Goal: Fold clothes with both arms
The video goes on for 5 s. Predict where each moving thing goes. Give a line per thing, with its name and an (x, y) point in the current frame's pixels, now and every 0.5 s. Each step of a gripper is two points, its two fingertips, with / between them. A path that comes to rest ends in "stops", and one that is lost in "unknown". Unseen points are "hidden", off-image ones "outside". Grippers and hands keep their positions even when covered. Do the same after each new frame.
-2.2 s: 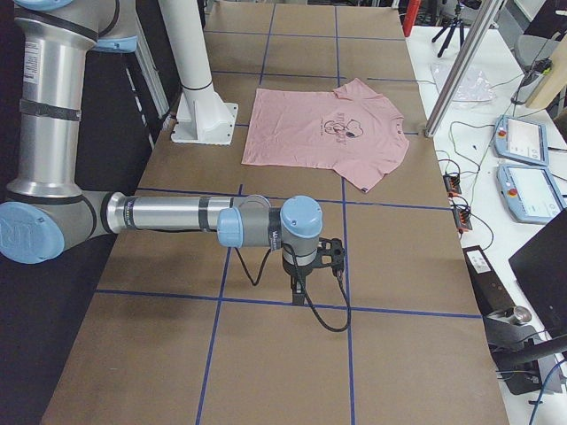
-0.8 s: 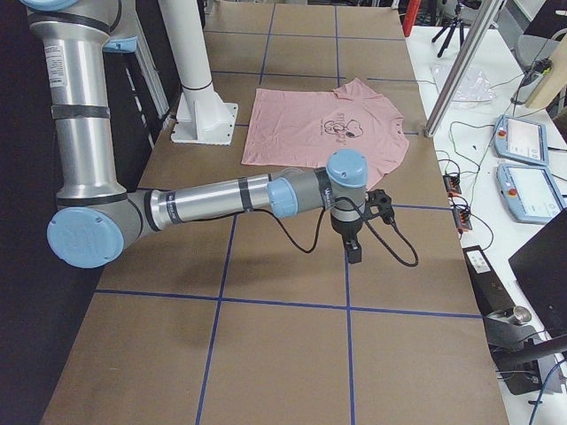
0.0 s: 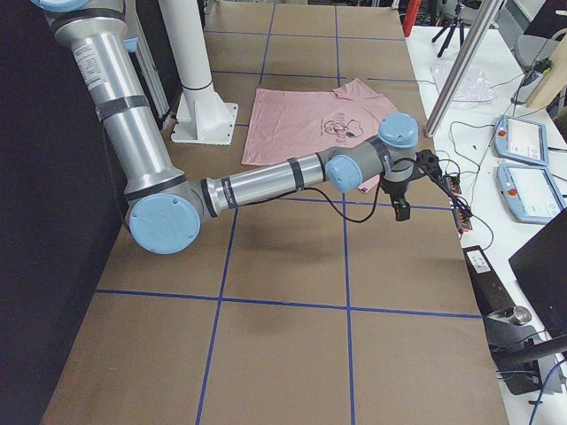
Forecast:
robot's left gripper: outside outside outside/(361, 5) outside/(361, 6) outside/(360, 6) outside/(360, 6) outside/(360, 6) outside/(360, 7) outside/(360, 7) (369, 0)/(360, 7) (364, 23)/(358, 29)
robot's right gripper: (388, 194)/(399, 219) (390, 173)/(394, 195) (378, 172)/(379, 188) (370, 178)/(370, 191) (367, 181)/(367, 192) (365, 184)/(365, 194) (366, 186)/(366, 186) (364, 160)/(364, 160) (365, 142)/(365, 142) (367, 134)/(365, 142) (380, 125)/(380, 140)

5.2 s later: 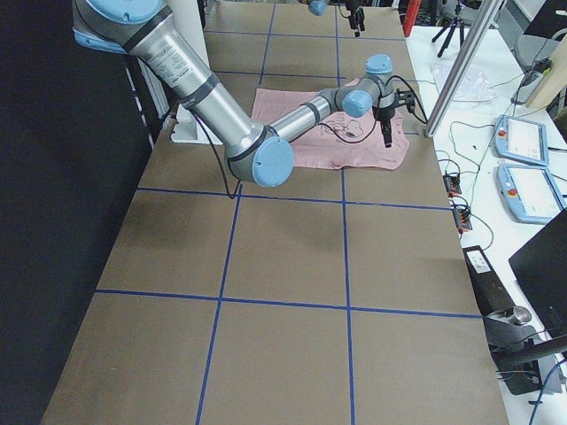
robot's left gripper: (363, 32)/(358, 38) (358, 58)/(357, 64) (357, 75)/(357, 80) (356, 80)/(356, 85) (357, 83)/(357, 84) (359, 81)/(359, 82) (361, 85)/(361, 85) (360, 94)/(360, 98) (353, 84)/(353, 95) (332, 78)/(329, 86) (302, 75)/(299, 80)
robot's right gripper: (385, 131)/(388, 147) (390, 168)/(397, 189) (386, 180)/(393, 202) (385, 180)/(393, 202) (385, 180)/(393, 202) (386, 180)/(394, 201) (387, 179)/(394, 200) (387, 177)/(394, 199) (381, 160)/(387, 182) (341, 133)/(340, 152) (286, 129)/(279, 147)

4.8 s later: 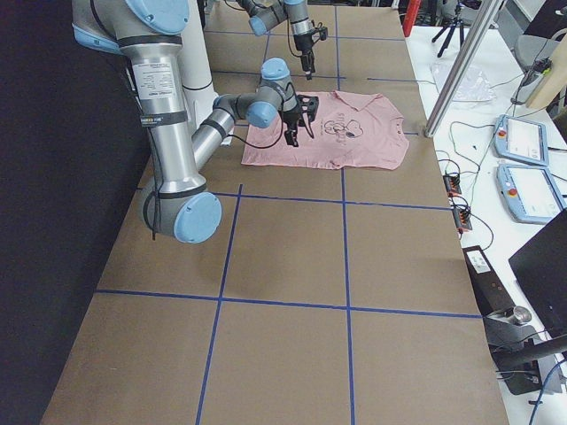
robot's left gripper: (317, 75)/(314, 82) (287, 78)/(286, 83) (271, 84)/(271, 90) (268, 86)/(268, 92) (265, 89)/(265, 94) (263, 90)/(263, 95) (261, 93)/(261, 94) stops
robot's right gripper: (308, 128)/(304, 146) (268, 131)/(261, 148) (259, 133)/(252, 151) (260, 133)/(253, 152) (260, 133)/(253, 152) (260, 133)/(253, 151) (260, 133)/(253, 151) (259, 134)/(252, 152) (254, 144)/(249, 154) (251, 152)/(245, 162) (248, 156)/(243, 166)

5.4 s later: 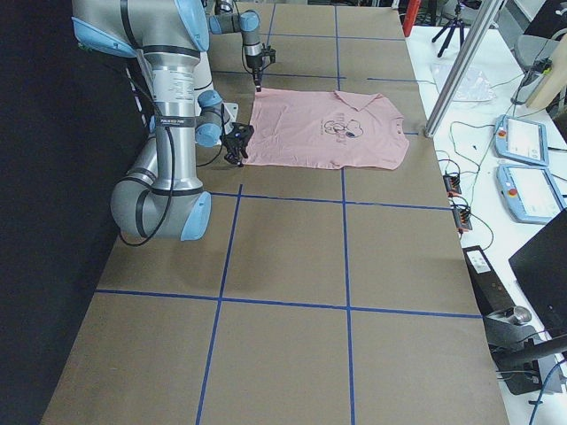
pink Snoopy T-shirt: (324, 130) (324, 130) (324, 130) (322, 126) (318, 125) (314, 124) (317, 124) (321, 125) (324, 125) stops
robot's left gripper: (260, 93)/(260, 93) (260, 93)/(260, 93) (260, 92)/(260, 93) (254, 81)/(254, 81) (245, 47)/(245, 47) (268, 53)/(268, 53) (300, 57)/(300, 57) (324, 64)/(324, 64) (340, 78)/(340, 79) (344, 78)/(343, 84) (338, 65)/(335, 75)
robot's right gripper: (247, 158)/(242, 167) (247, 160)/(245, 163) (247, 158)/(247, 158) (250, 142)/(249, 142) (243, 110)/(242, 110) (265, 106)/(265, 106) (308, 112)/(308, 113) (342, 124)/(342, 124) (360, 143)/(360, 143) (365, 145)/(363, 151) (365, 133)/(364, 148)

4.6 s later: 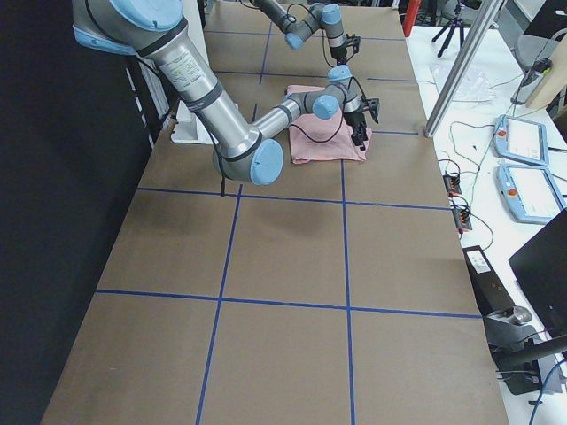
pink Snoopy T-shirt: (328, 125) (328, 125) (328, 125) (328, 125) (328, 125) (328, 125) (331, 121) (337, 114) (345, 108) (360, 103) (360, 103)
robot's left gripper: (345, 75)/(343, 83) (332, 63)/(328, 73) (303, 75)/(302, 83) (292, 85)/(292, 91) (290, 88)/(290, 94) (289, 92)/(289, 92) (298, 82)/(298, 82) (337, 71)/(337, 71) (380, 70)/(380, 70) (386, 66)/(385, 70) (383, 58)/(379, 68)
robot's right gripper: (365, 143)/(364, 151) (364, 132)/(363, 147) (364, 131)/(363, 146) (364, 131)/(363, 146) (364, 131)/(363, 146) (364, 133)/(363, 148) (363, 134)/(362, 149) (363, 135)/(362, 150) (363, 134)/(362, 150) (362, 130)/(361, 145) (357, 113)/(352, 127)

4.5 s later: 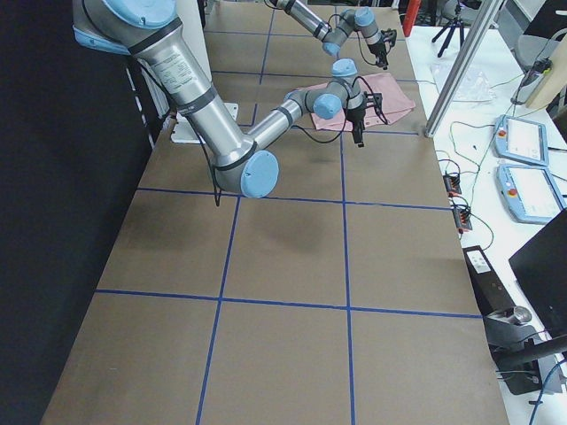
pink Snoopy T-shirt: (360, 103) (360, 103) (360, 103) (360, 103) (360, 103) (360, 103) (360, 103) (360, 103) (351, 107) (337, 113) (323, 120)
robot's left gripper: (386, 66)/(385, 70) (383, 58)/(379, 68) (383, 57)/(379, 68) (383, 57)/(379, 67) (383, 57)/(379, 67) (383, 57)/(379, 67) (382, 57)/(378, 67) (382, 57)/(377, 67) (382, 56)/(378, 67) (381, 58)/(377, 68) (375, 66)/(371, 75)
robot's right gripper: (362, 130)/(361, 146) (357, 113)/(352, 127) (345, 108)/(340, 119) (337, 114)/(333, 123) (332, 118)/(328, 127) (328, 120)/(324, 128) (326, 123)/(323, 127) (324, 126)/(324, 126) (321, 126)/(321, 126) (300, 133)/(300, 133) (277, 131)/(277, 131)

